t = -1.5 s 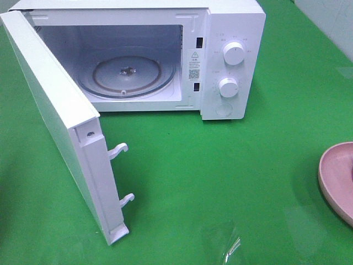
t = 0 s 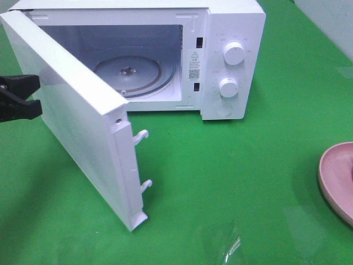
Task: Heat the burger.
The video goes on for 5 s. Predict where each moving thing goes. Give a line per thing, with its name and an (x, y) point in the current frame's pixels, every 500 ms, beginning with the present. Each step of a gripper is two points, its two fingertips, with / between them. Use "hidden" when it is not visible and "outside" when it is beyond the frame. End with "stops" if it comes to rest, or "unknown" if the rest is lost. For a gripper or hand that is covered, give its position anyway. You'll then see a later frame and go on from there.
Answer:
white microwave door: (75, 109) (101, 91) (110, 79) (113, 70) stops
black robot gripper: (39, 82)/(41, 108) (70, 77)/(72, 102) (99, 72)/(104, 94) (133, 62)/(142, 80) (156, 60)/(167, 77) (179, 59)/(192, 74) (137, 92)/(163, 110) (96, 126)/(134, 145) (54, 160)/(105, 181) outside outside

